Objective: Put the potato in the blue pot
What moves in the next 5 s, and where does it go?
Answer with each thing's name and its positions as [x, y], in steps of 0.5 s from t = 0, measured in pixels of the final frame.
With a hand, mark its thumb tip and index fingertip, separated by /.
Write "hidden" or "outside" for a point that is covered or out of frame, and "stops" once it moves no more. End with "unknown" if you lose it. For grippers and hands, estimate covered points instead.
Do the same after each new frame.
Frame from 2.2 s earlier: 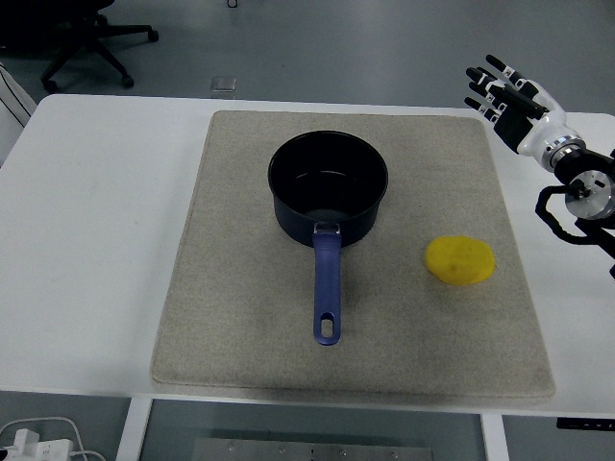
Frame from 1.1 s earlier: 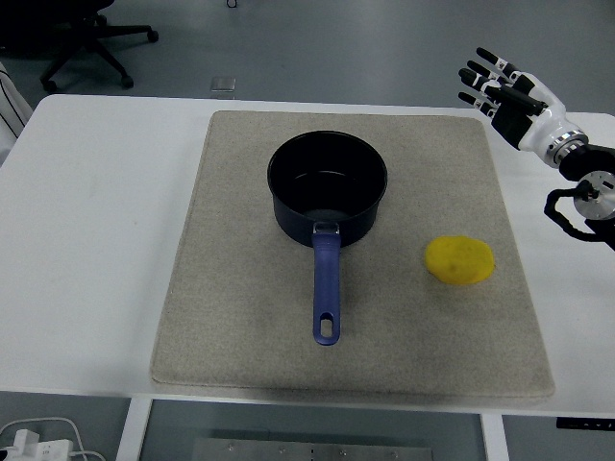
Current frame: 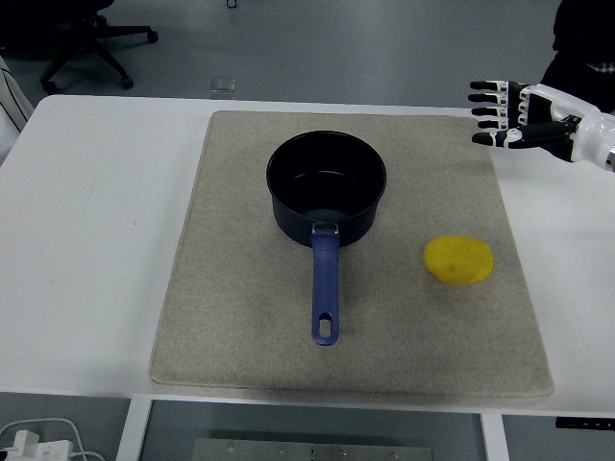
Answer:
yellow potato: [459, 260] [459, 260] [459, 260] [459, 260] [459, 260] [459, 260] [459, 260] [459, 261] [460, 258] [462, 226] [450, 177]
five-fingered robot hand: [473, 138]/[471, 85] [478, 203]/[460, 143] [485, 258]/[449, 202] [479, 274]/[437, 217] [478, 270]/[438, 211] [470, 283]/[432, 224] [468, 287]/[433, 232] [466, 289]/[435, 240] [466, 282]/[441, 236] [467, 252]/[443, 204] [455, 203]/[431, 153]

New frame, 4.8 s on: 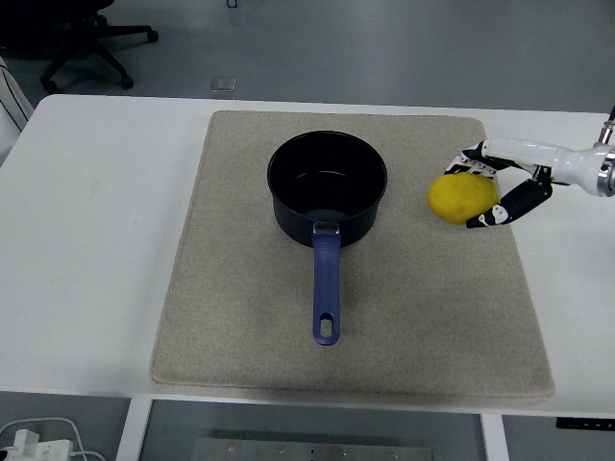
yellow potato: [463, 198] [433, 149] [362, 138] [312, 146] [318, 155] [321, 169] [322, 171] [314, 191] [325, 193] stops
five-fingered robot hand: [467, 224]/[444, 175] [438, 176]/[414, 124] [370, 163]/[342, 113] [321, 170]/[292, 122] [324, 177]/[300, 132] [328, 191]/[306, 144] [328, 193]/[306, 145] [328, 193]/[297, 140] [336, 176]/[306, 121] [368, 129]/[354, 73] [409, 90]/[418, 49]

